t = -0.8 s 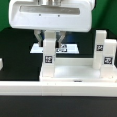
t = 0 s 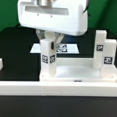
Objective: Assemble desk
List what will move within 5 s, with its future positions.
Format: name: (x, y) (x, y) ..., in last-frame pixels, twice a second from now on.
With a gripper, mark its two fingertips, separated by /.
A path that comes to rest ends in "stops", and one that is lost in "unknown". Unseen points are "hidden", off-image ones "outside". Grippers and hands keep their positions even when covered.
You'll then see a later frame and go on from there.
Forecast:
gripper: (45, 46)/(54, 48) (46, 46)/(51, 49) (48, 46)/(49, 49) (46, 45)/(52, 51) (41, 46)/(57, 51) (38, 46)/(60, 50) (36, 47)/(61, 49) (39, 47)/(57, 48) (42, 47)/(53, 48) (43, 47)/(52, 49) (45, 47)/(51, 49)

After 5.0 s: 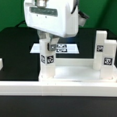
white desk leg: (48, 58) (48, 58) (48, 58) (47, 58) (47, 58) (47, 58) (47, 58) (47, 58) (45, 57) (44, 57) (44, 57)
white desk top with attached legs: (77, 70) (77, 70) (77, 70) (77, 70) (77, 70) (77, 70) (76, 70) (76, 70) (75, 69) stops
gripper: (45, 47)/(51, 49) (47, 47)/(49, 50) (44, 46)/(54, 51) (40, 46)/(58, 51) (36, 47)/(60, 50) (35, 48)/(59, 49) (39, 48)/(55, 49) (41, 48)/(52, 48) (39, 47)/(50, 49) (39, 46)/(49, 49) (35, 45)/(52, 50)

